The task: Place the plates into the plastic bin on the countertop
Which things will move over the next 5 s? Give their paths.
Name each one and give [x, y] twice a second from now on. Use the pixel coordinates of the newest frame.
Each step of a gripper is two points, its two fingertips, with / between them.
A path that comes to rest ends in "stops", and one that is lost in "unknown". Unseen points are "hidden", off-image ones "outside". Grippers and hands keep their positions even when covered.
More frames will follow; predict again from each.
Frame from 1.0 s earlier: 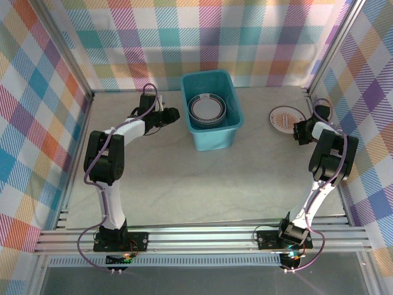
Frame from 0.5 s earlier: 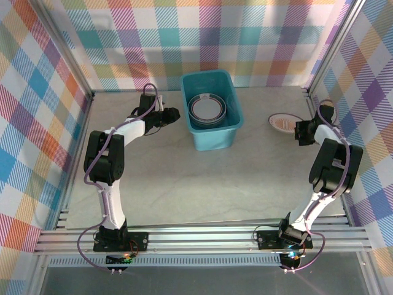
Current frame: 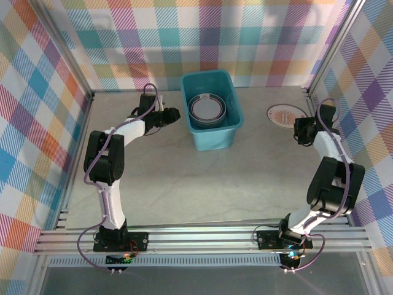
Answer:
orange patterned plate: [287, 116] [260, 94] [223, 89] [212, 93] [208, 95] [205, 98] [206, 101] [206, 103] [206, 105] stops
robot's left gripper: [174, 117]/[179, 115] [174, 113]/[180, 110] [171, 112]/[176, 110] [169, 112]/[174, 110] [169, 112]/[174, 110] [169, 113]/[174, 110] [169, 111]/[174, 109] [170, 114]/[175, 111] stops
robot's right gripper: [295, 128]/[295, 128] [275, 98]/[276, 99] [232, 103]/[232, 103] [223, 102]/[223, 102] [217, 107]/[217, 107] [215, 106]/[215, 106] [213, 108]/[213, 108] [210, 113]/[210, 113] [209, 115]/[209, 116] [205, 116]/[206, 120] [203, 115]/[207, 127]

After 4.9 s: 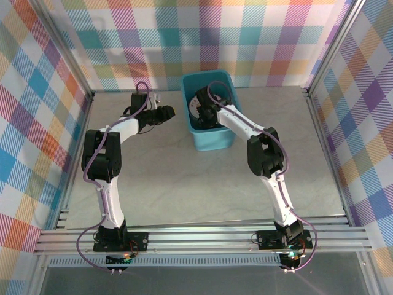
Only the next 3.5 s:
robot's left gripper: [170, 115]/[175, 113] [170, 117]/[175, 114] [168, 116]/[173, 113] [155, 110]/[164, 107] [123, 130]/[145, 125] [123, 147]/[144, 145] [125, 149]/[146, 148] [123, 146]/[144, 144]
robot's right gripper: [202, 114]/[206, 125] [202, 104]/[210, 122] [201, 94]/[213, 110] [211, 80]/[231, 89] [270, 122]/[295, 127] [269, 151]/[290, 155] [259, 141]/[279, 141] [258, 141]/[277, 141]

